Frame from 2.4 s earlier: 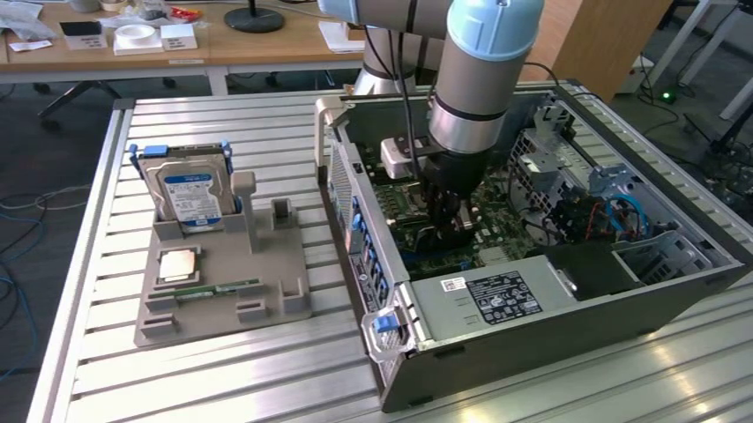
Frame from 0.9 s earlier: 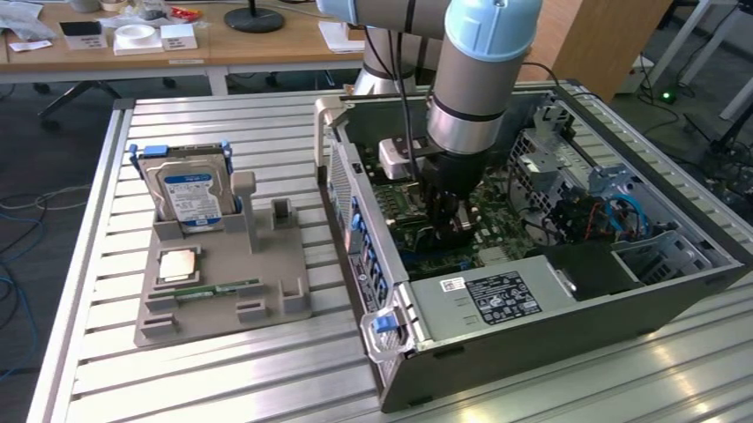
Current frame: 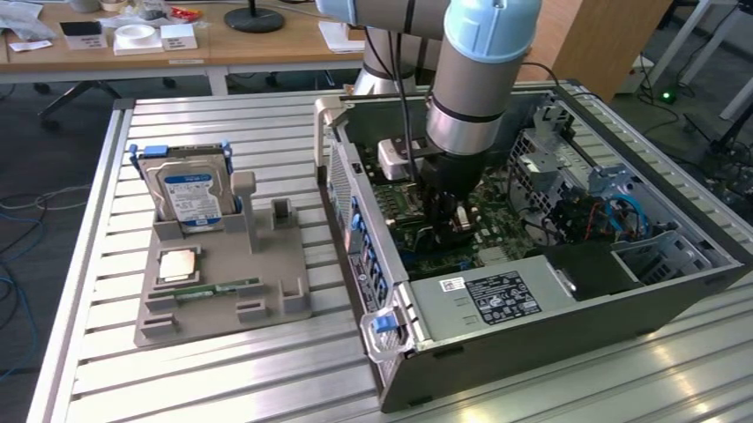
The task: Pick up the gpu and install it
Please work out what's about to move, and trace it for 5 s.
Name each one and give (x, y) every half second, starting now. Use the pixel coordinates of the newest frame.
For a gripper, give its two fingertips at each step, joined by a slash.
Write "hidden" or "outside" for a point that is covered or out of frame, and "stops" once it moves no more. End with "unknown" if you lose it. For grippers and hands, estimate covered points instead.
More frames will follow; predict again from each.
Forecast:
gripper: (429, 233)/(435, 246) (428, 230)/(436, 246) (430, 226)/(437, 242) (431, 223)/(439, 239) (432, 220)/(440, 236) (434, 215)/(442, 231) (435, 210)/(443, 227) (436, 207)/(444, 224) (437, 204)/(445, 220) (439, 198)/(447, 214) (440, 194)/(449, 210)

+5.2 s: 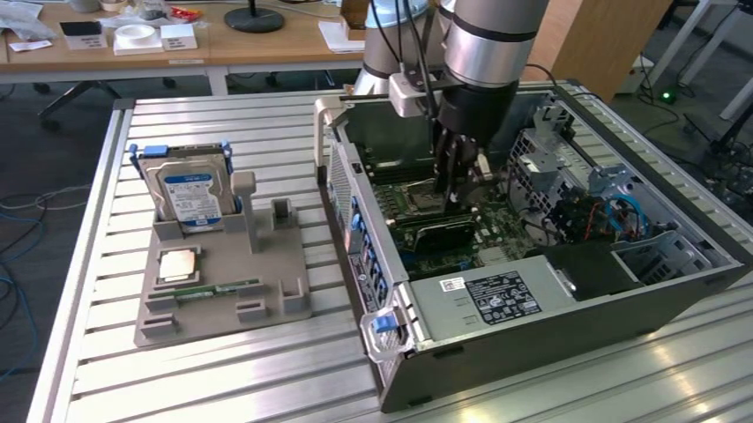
gripper: (440, 192)/(449, 209) (442, 189)/(450, 205) (442, 186)/(451, 202) (443, 185)/(452, 202) (446, 183)/(455, 199) (447, 180)/(456, 196) (448, 177)/(457, 193) (448, 176)/(457, 192) (448, 176)/(457, 192) (448, 177)/(457, 192) (451, 183)/(454, 187)

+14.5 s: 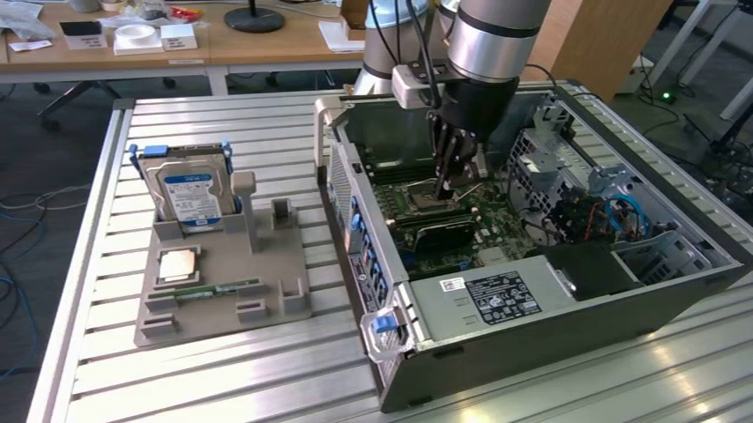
gripper: (441, 197)/(442, 198) (441, 199)/(441, 199) (439, 204)/(440, 204) (439, 206)/(439, 206) (439, 209)/(440, 209) (441, 212)/(441, 212) (441, 214)/(441, 214) stops

